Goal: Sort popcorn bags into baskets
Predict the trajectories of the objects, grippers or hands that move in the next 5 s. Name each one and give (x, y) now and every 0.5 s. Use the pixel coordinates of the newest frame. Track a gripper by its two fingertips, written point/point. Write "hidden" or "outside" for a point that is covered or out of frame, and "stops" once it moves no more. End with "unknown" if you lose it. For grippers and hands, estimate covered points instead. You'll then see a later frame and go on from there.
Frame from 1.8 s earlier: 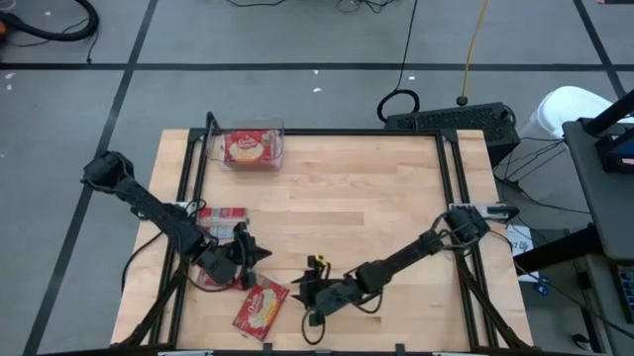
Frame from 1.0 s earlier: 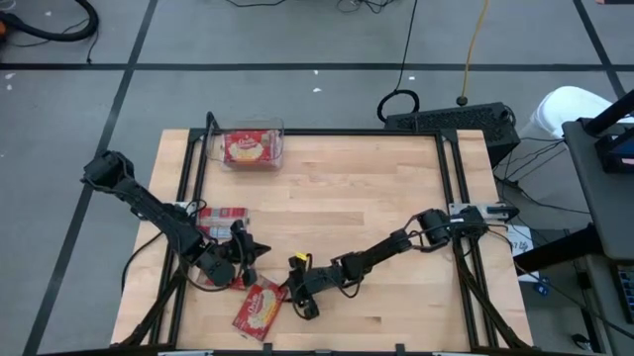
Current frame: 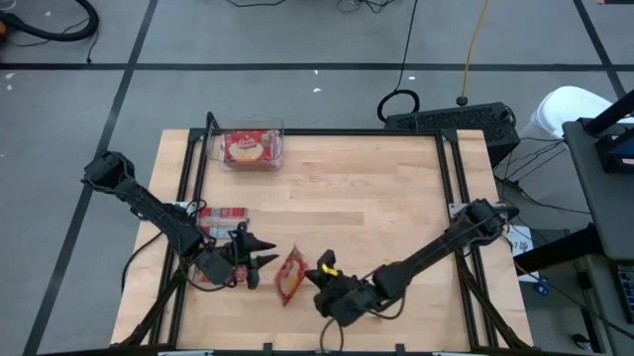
red popcorn bag: (291, 276) (316, 280) (326, 289) (326, 290) (324, 282) (329, 277) (342, 280) stops
robot's left gripper: (277, 247)/(279, 256) (297, 262)/(295, 282) (316, 269)/(309, 284) (335, 287)/(320, 304) (331, 292)/(324, 300) (333, 283)/(327, 289) (338, 275)/(330, 284) (345, 266)/(339, 280) (337, 265)/(333, 275) (336, 257)/(334, 267) (335, 259)/(333, 269)
robot's right gripper: (306, 272)/(306, 272) (318, 274)/(318, 274) (330, 287)/(330, 287) (328, 286)/(328, 286) (335, 280)/(335, 280) (347, 280)/(347, 280) (353, 273)/(353, 273) (352, 259)/(352, 259) (352, 301)/(352, 295) (357, 307)/(353, 291) (350, 288)/(350, 287)

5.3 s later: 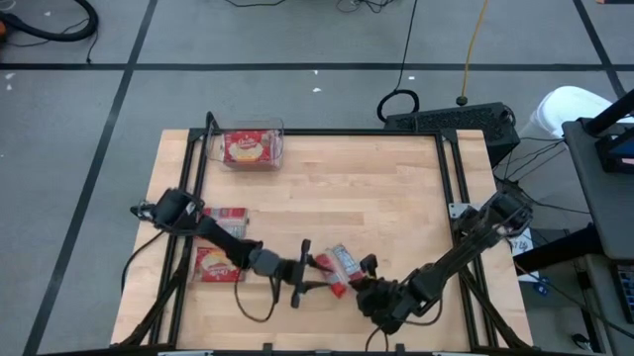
red popcorn bag: (341, 271) (339, 265) (337, 260) (330, 247) (301, 209) (271, 171) (251, 152) stops
robot's left gripper: (333, 272)/(330, 284) (333, 253)/(334, 273) (336, 254)/(336, 264) (337, 254)/(337, 256) (310, 234)/(310, 236) (265, 166)/(265, 169) (240, 140)/(241, 142) (242, 145)/(241, 148) (245, 140)/(244, 144) (246, 128)/(246, 137) (248, 134)/(250, 142)
robot's right gripper: (349, 284)/(349, 284) (352, 264)/(352, 264) (349, 257)/(349, 257) (348, 252)/(348, 252) (360, 241)/(362, 229) (358, 255)/(359, 243) (362, 261)/(361, 249) stops

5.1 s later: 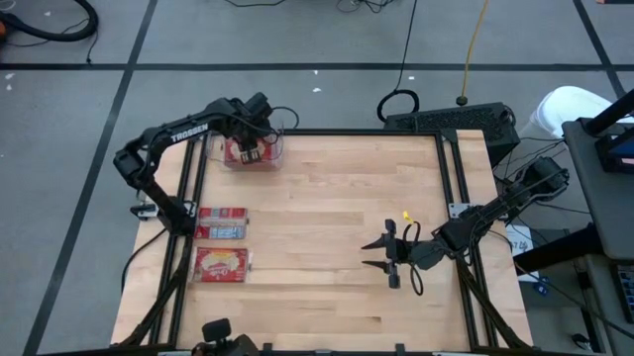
red popcorn bag: (221, 223) (221, 223) (221, 223) (221, 223) (221, 223) (221, 223) (223, 226) (243, 233) (289, 243) (297, 252) (298, 258)
robot's left gripper: (248, 139)/(250, 144) (252, 142)/(253, 143) (246, 139)/(247, 140) (245, 176)/(246, 179) (243, 212)/(246, 218) (242, 205)/(251, 218) (247, 217)/(248, 220) (259, 213)/(259, 213) (295, 231)/(295, 231) (303, 247)/(303, 247) (305, 256)/(305, 256)
robot's right gripper: (362, 261)/(362, 249) (362, 261)/(362, 249) (362, 261)/(362, 249) (362, 261)/(362, 249) (361, 262)/(361, 250) (359, 262)/(359, 251) (359, 262)/(359, 251) (357, 254)/(359, 243) (340, 251)/(342, 238) (315, 260)/(318, 240) (311, 258)/(310, 237)

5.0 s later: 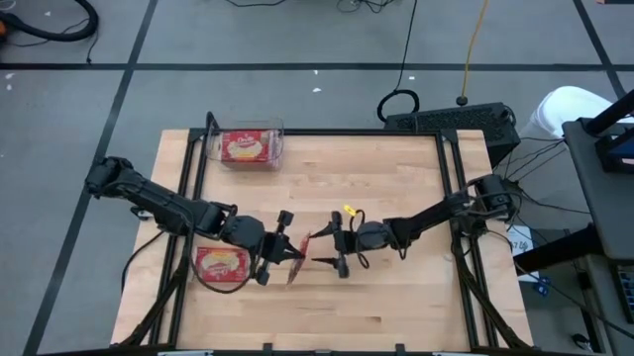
red popcorn bag: (298, 258) (301, 267) (301, 264) (306, 250) (318, 233) (326, 229) (328, 228) (328, 227) (320, 226) (308, 222) (282, 194)
robot's left gripper: (305, 256)/(305, 256) (308, 258)/(308, 259) (307, 256)/(307, 256) (302, 242)/(301, 249) (316, 212)/(317, 232) (328, 214)/(328, 232) (339, 217)/(339, 234) (332, 221)/(332, 231) (327, 226)/(326, 228) (300, 215)/(299, 218) (264, 171)/(264, 174)
robot's right gripper: (311, 258)/(310, 237) (316, 268)/(309, 250) (313, 264)/(313, 263) (322, 255)/(322, 255) (342, 236)/(342, 236) (357, 232)/(357, 232) (356, 232)/(356, 231) (355, 232)/(355, 231) (353, 232)/(353, 229) (352, 225)/(355, 213) (351, 241)/(353, 229)

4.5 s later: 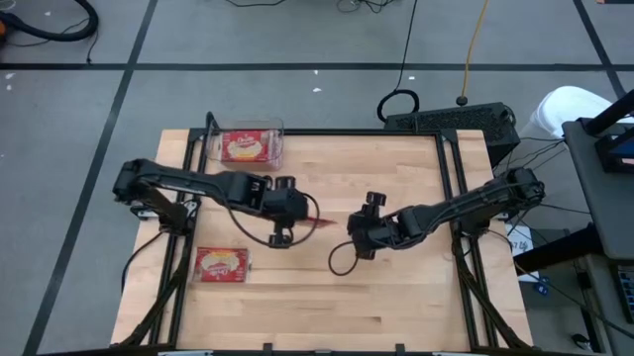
red popcorn bag: (308, 222) (282, 194) (257, 165) (245, 151) (245, 149) stops
robot's left gripper: (300, 215)/(299, 218) (264, 171)/(264, 174) (244, 148)/(244, 150) (241, 147)/(242, 150) (233, 140)/(234, 144) (228, 128)/(232, 136) (237, 137)/(242, 144) (250, 149)/(250, 150) (248, 148)/(248, 149) (243, 157)/(244, 158) (245, 216)/(246, 218)
robot's right gripper: (352, 225)/(355, 213) (351, 241)/(353, 229) (343, 259)/(344, 247) (346, 263)/(346, 251) (346, 263)/(346, 251) (346, 263)/(346, 251) (345, 263)/(346, 250) (345, 263)/(346, 251) (346, 263)/(347, 251) (346, 263)/(347, 251) (347, 267)/(348, 255)

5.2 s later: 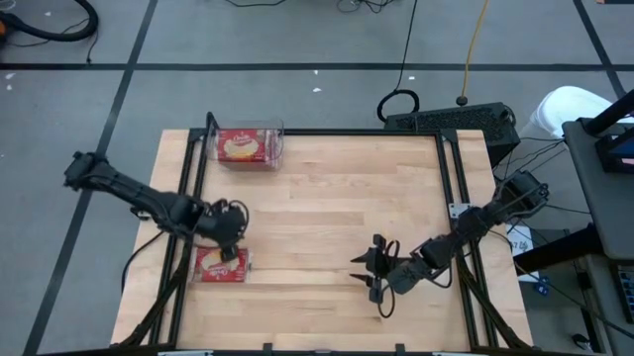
red popcorn bag: (222, 265) (222, 265) (228, 264) (292, 249) (322, 235) (329, 222) (330, 220) (330, 219) (331, 219) (330, 225) (329, 233)
robot's left gripper: (243, 231)/(245, 237) (246, 242)/(249, 258) (259, 255)/(259, 256) (292, 237)/(292, 237) (299, 225)/(299, 225) (304, 234)/(304, 235) (313, 222)/(314, 223) (316, 219)/(317, 220) (315, 220)/(315, 221) (316, 220)/(317, 221) (314, 238)/(314, 240)
robot's right gripper: (349, 273)/(350, 261) (349, 277)/(351, 265) (347, 273)/(349, 261) (335, 268)/(338, 256) (325, 256)/(332, 244) (333, 250)/(337, 239) (346, 241)/(342, 229) (347, 233)/(341, 223) (342, 229)/(335, 220) (339, 226)/(338, 224) (336, 234)/(336, 234)

